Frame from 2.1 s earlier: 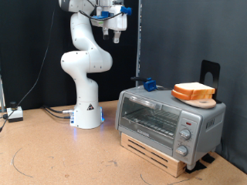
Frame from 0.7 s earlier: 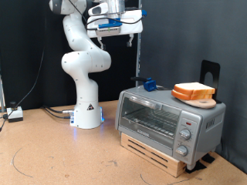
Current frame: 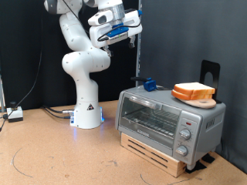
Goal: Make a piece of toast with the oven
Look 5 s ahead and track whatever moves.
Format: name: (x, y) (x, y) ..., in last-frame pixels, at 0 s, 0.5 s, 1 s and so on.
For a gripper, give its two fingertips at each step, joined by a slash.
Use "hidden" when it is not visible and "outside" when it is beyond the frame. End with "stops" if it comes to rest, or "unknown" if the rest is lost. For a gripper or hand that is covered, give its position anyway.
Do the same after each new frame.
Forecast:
glass oven door with handle: (148, 121) (148, 121) (148, 121) (148, 121) (148, 121) (148, 121) (148, 121) (147, 122) (142, 126) (138, 130) (136, 134)
gripper: (112, 55)/(130, 48) (116, 60)/(131, 50) (117, 70)/(133, 60) (119, 81)/(136, 70) (121, 86)/(136, 75) (120, 94)/(135, 84) (119, 104)/(134, 94) (117, 108)/(132, 98) (106, 113)/(124, 104) (98, 125)/(117, 118) (101, 135)/(120, 127)

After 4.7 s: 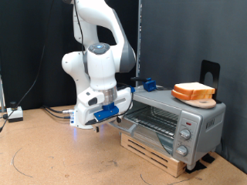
glass oven door with handle: (137, 131) (135, 135) (131, 143) (129, 150) (129, 154) stops
gripper: (98, 130)/(118, 122) (100, 138)/(120, 131) (87, 151)/(108, 145) (83, 163)/(104, 156) (83, 169)/(104, 162) (73, 166)/(95, 158) (83, 159)/(103, 147) (92, 142)/(111, 127) (97, 130)/(114, 115) (121, 111)/(130, 92) (133, 90)/(136, 71)

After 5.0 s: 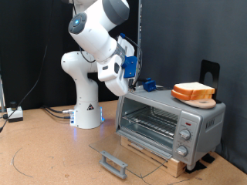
gripper: (133, 90)/(136, 71) (140, 80)/(136, 64) (143, 62)/(137, 50) (139, 52)/(134, 40) (147, 54)/(136, 45) (148, 57)/(137, 51) (148, 62)/(138, 58) (144, 69)/(135, 64) (146, 75)/(136, 70) (148, 80)/(138, 74) (150, 84)/(141, 78)

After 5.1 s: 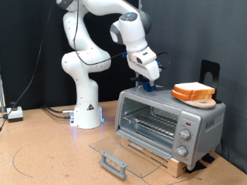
black-handled fork with blue grip block: (150, 84) (150, 84) (150, 84) (150, 84) (150, 84) (150, 84) (151, 80) (145, 78) (138, 77) (131, 77) (115, 79)
gripper: (151, 85)/(141, 79) (154, 86)/(144, 80) (154, 86)/(144, 81) (154, 88)/(144, 82) (154, 89)/(145, 84) (152, 87)/(147, 85) (153, 84)/(148, 81) (152, 79)/(147, 76) (141, 78)/(138, 76) (134, 79)/(132, 77) (114, 82)/(115, 80)

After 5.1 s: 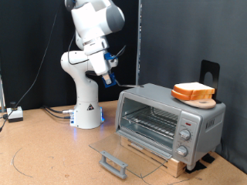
black-handled fork with blue grip block: (111, 80) (112, 79) (121, 82) (125, 82) (134, 82) (142, 81) (147, 82) (148, 83) (150, 84) (153, 85) (156, 86)
gripper: (110, 83)/(111, 81) (111, 82)/(111, 81) (120, 84)/(119, 82) (123, 84)/(122, 82) (134, 84)/(133, 82) (142, 84)/(140, 82) (146, 85)/(144, 83) (147, 86)/(145, 84) (148, 86)/(146, 83) (148, 87)/(146, 83) (154, 89)/(152, 85)

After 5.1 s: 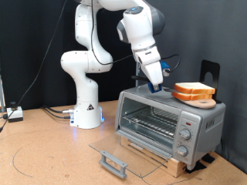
black-handled fork with blue grip block: (157, 86) (163, 87) (167, 88) (169, 86) (167, 85) (152, 87) (129, 88) (104, 87) (95, 93) (92, 105) (91, 119)
slice of bread: (195, 88) (195, 88) (195, 88) (196, 83) (195, 81) (182, 85) (160, 88) (135, 88) (126, 95) (122, 108) (119, 121)
gripper: (156, 89)/(153, 85) (163, 89)/(159, 86) (167, 90)/(164, 87) (169, 89)/(166, 86) (166, 88)/(164, 85) (151, 90)/(150, 88) (128, 92)/(128, 89) (102, 92)/(104, 89) (93, 95)/(96, 92) (84, 115)/(86, 110) (86, 125)/(87, 120)

